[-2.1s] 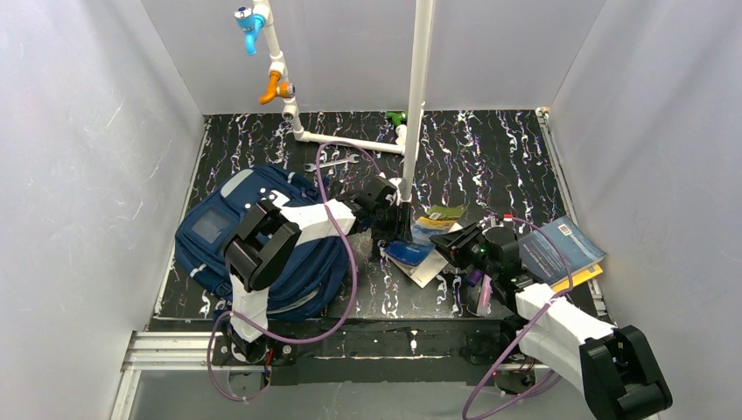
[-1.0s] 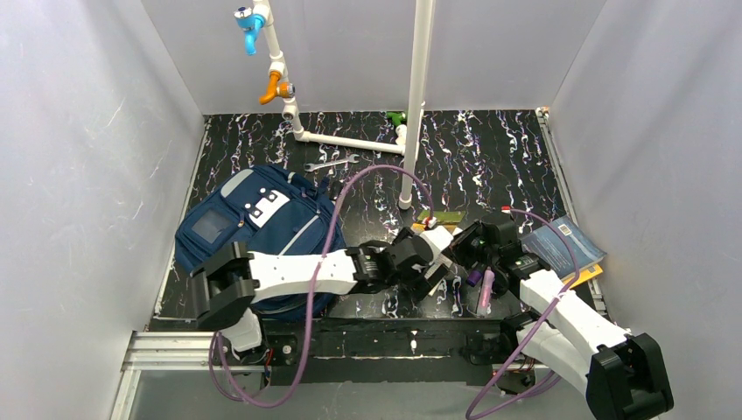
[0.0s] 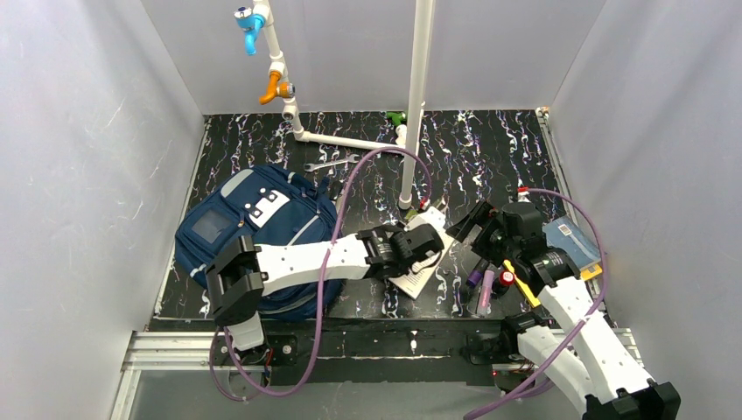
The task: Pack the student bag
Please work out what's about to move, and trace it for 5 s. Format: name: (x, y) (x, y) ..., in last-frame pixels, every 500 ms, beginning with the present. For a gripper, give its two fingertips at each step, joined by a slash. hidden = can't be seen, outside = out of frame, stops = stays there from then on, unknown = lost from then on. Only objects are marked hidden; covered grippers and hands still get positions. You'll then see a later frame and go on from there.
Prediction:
Animal Farm book: (420, 253) (397, 257) (385, 262) (385, 265) (388, 267) (390, 252) (380, 238) (366, 252) (365, 247) (358, 244) (355, 272)
left gripper: (434, 240)/(427, 233) (402, 236)/(397, 229) (381, 242)/(377, 235) (372, 253)/(363, 252) (368, 268)/(348, 276) (365, 244)/(344, 267) (368, 211)/(348, 247) (363, 216)/(349, 253) (357, 236)/(353, 245) (353, 237)/(348, 243) (350, 264)/(344, 269)
right gripper: (448, 230)/(470, 246) (440, 220)/(463, 236) (428, 209)/(444, 230) (411, 217)/(422, 235) (402, 229)/(409, 238) (394, 222)/(398, 228) (380, 224)/(384, 231) (358, 260)/(361, 267) (358, 255)/(361, 262) (379, 229)/(378, 254) (382, 226)/(407, 237)

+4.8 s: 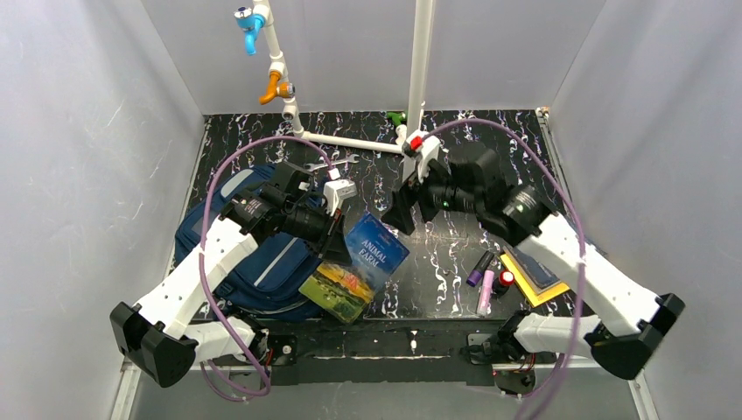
navy blue backpack: (262, 241) (262, 241) (262, 241) (262, 241) (262, 241) (263, 242) (274, 249) (281, 253) (282, 255) (282, 255) (274, 254)
Animal Farm book: (355, 268) (355, 282) (355, 292) (375, 285) (414, 263) (400, 262) (354, 253) (310, 242) (294, 243) hidden hidden
left gripper: (350, 260)/(344, 265) (349, 274)/(343, 278) (348, 280)/(342, 284) (350, 266)/(341, 278) (354, 239)/(340, 269) (343, 244)/(333, 255) (328, 219)/(321, 225) (319, 217)/(312, 223) (316, 220)/(309, 226) (315, 222)/(308, 227) (322, 241)/(315, 246)
right gripper: (383, 217)/(408, 232) (381, 246)/(406, 249) (377, 270)/(397, 266) (390, 271)/(404, 269) (422, 254)/(430, 257) (410, 252)/(416, 256) (371, 245)/(377, 250) (323, 238)/(329, 245) (309, 237)/(313, 244) (297, 244)/(301, 252) (467, 223)/(477, 235)

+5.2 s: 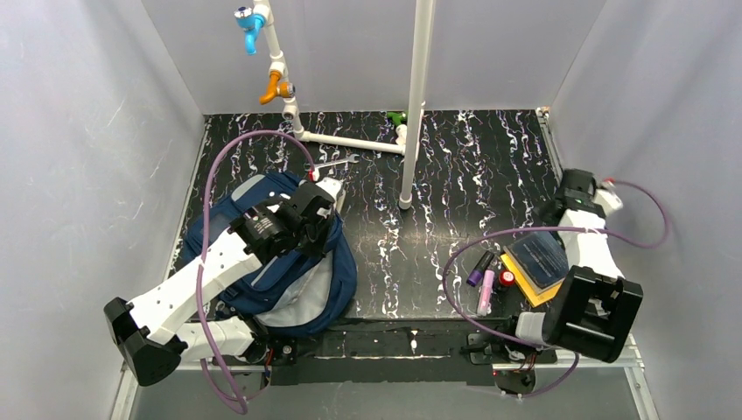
dark blue Nineteen Eighty-Four book: (553, 252) (543, 238) (534, 223) (505, 207) (504, 208) (504, 208) (482, 215) (438, 231) (426, 239) (423, 246) (417, 249)
purple and black marker: (479, 269) (479, 269) (479, 269) (479, 269) (479, 269) (479, 269) (478, 271) (471, 285) (459, 305) stops
left gripper: (325, 249)/(318, 254) (326, 252)/(319, 257) (328, 255)/(321, 259) (329, 257)/(322, 261) (338, 259)/(329, 265) (353, 265)/(336, 274) (358, 267)/(339, 277) (370, 266)/(348, 273) (388, 265)/(362, 273) (414, 260)/(387, 274) (409, 268)/(384, 284)
right gripper: (539, 213)/(552, 227) (538, 225)/(550, 236) (537, 236)/(549, 245) (501, 225)/(513, 236) (467, 221)/(487, 230) (507, 170)/(523, 184) (505, 186)/(522, 199) (461, 206)/(482, 220) (451, 211)/(474, 225) (440, 240)/(463, 252) (435, 253)/(460, 265)

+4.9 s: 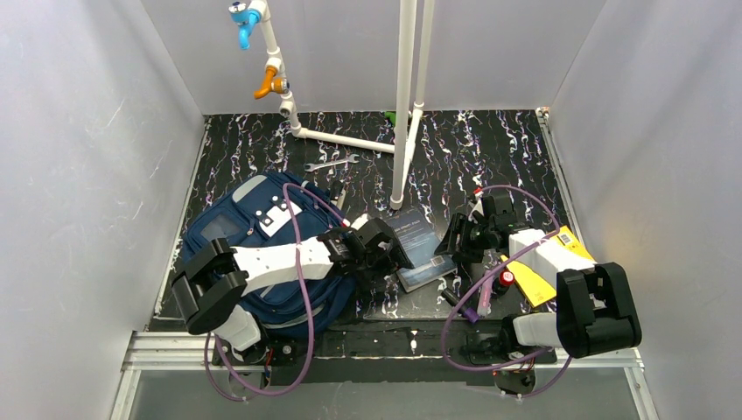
dark blue Nineteen Eighty-Four book: (417, 249) (417, 249) (417, 249) (414, 247) (410, 246) (411, 247) (411, 247) (408, 245) (407, 244) (409, 239) (412, 226)
left gripper: (409, 266)/(385, 283) (407, 278)/(380, 289) (407, 281)/(381, 289) (405, 267)/(386, 277) (406, 258)/(390, 269) (404, 270)/(381, 283) (398, 276)/(378, 286) (398, 264)/(385, 273) (396, 266)/(380, 277) (402, 266)/(378, 279) (421, 249)/(389, 260)
right gripper: (435, 253)/(460, 265) (434, 255)/(460, 267) (432, 253)/(460, 267) (427, 256)/(452, 270) (424, 259)/(448, 273) (423, 260)/(448, 273) (425, 260)/(446, 274) (424, 261)/(442, 276) (425, 256)/(440, 269) (427, 245)/(440, 255) (428, 229)/(441, 240)

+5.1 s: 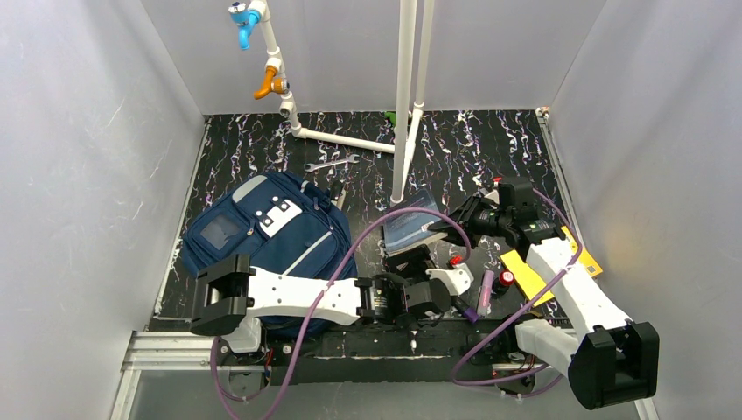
dark blue Nineteen Eighty-Four book: (413, 225) (412, 232) (413, 234) (415, 237) (373, 220) (383, 213) (387, 220) (388, 229) (393, 236) (407, 238) (414, 248)
left gripper: (423, 247)/(391, 258) (421, 274)/(372, 221) (427, 261)/(390, 220) (426, 254)/(410, 235) (370, 218)/(365, 223) (366, 210)/(363, 214) (366, 216)/(363, 219) (363, 224)/(359, 227) (354, 237)/(347, 246) (348, 254)/(334, 274) (358, 266)/(345, 280)
right gripper: (428, 227)/(441, 238) (427, 233)/(441, 243) (430, 224)/(446, 241) (434, 210)/(454, 237) (420, 211)/(445, 222) (415, 223)/(422, 229) (414, 224)/(420, 229) (415, 226)/(420, 231) (416, 235)/(422, 240) (418, 234)/(424, 239) (423, 243)/(429, 247)

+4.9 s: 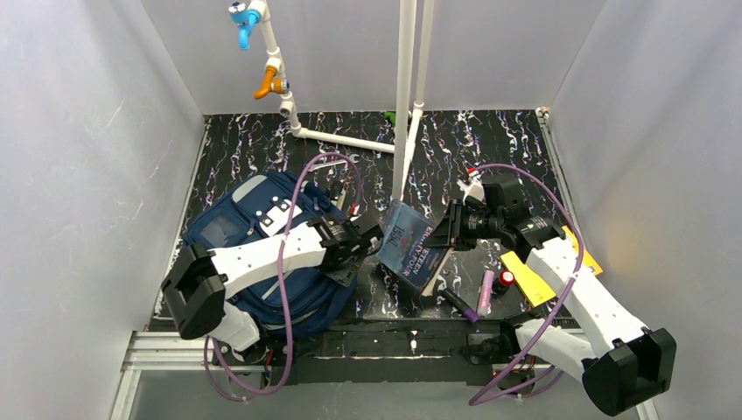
navy blue backpack: (270, 254) (270, 254) (270, 254) (273, 255) (282, 258) (289, 260) (291, 260) (291, 260) (284, 259) stops
dark blue Nineteen Eighty-Four book: (415, 247) (412, 252) (412, 255) (396, 258) (351, 268) (321, 270) (309, 256) (302, 249) hidden hidden hidden
left gripper: (358, 266)/(344, 280) (358, 267)/(345, 280) (354, 269)/(345, 277) (342, 255)/(335, 261) (327, 230)/(320, 236) (322, 227)/(316, 233) (320, 230)/(313, 235) (321, 235)/(314, 241) (329, 249)/(323, 255) (342, 250)/(332, 265) (355, 249)/(342, 275)
right gripper: (423, 241)/(429, 246) (421, 247)/(427, 251) (421, 249)/(427, 254) (409, 251)/(415, 256) (364, 259)/(370, 263) (328, 259)/(335, 263) (316, 242)/(321, 249) (311, 249)/(318, 259) (389, 236)/(411, 247) (454, 240)/(473, 255) (518, 247)/(530, 264)

